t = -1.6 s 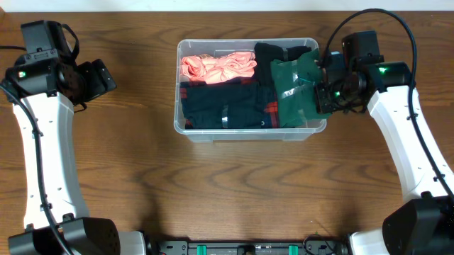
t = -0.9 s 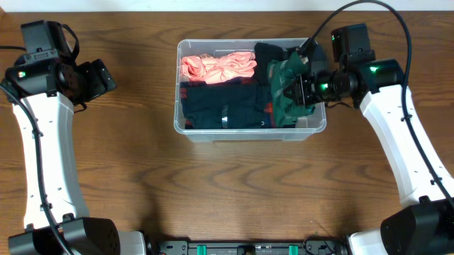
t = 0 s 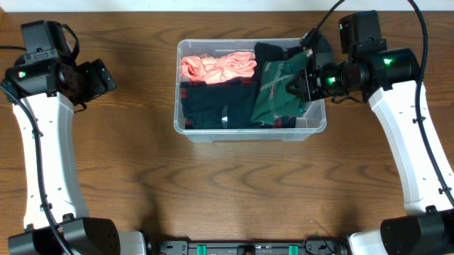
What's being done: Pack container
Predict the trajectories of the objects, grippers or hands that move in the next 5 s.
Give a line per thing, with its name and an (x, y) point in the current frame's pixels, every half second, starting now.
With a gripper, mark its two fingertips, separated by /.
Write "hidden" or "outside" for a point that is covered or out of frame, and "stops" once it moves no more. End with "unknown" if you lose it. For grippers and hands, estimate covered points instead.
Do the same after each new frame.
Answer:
green folded garment: (281, 89) (284, 94) (287, 98) stops
robot's left gripper: (67, 102)/(104, 82) (67, 102)/(104, 82) (67, 102)/(104, 82) (67, 101)/(104, 82) (67, 101)/(104, 81) (67, 101)/(104, 81) (65, 102)/(101, 82) (56, 101)/(100, 80) (77, 106)/(122, 93) (108, 127)/(144, 119) (118, 142)/(152, 135)
robot's right gripper: (287, 89)/(289, 88) (300, 92)/(315, 88) (288, 89)/(288, 89) (284, 88)/(284, 88) (301, 66)/(334, 61) (375, 56)/(415, 68) stops

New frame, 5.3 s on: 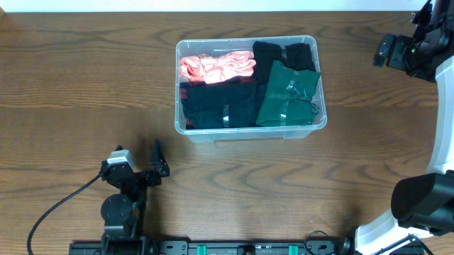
robot's right gripper: (376, 56)/(416, 68) (376, 56)/(416, 68) (376, 56)/(416, 68) (371, 55)/(410, 66) (364, 44)/(416, 47) (355, 87)/(405, 85) (329, 136)/(370, 129) (323, 143)/(361, 137) stops

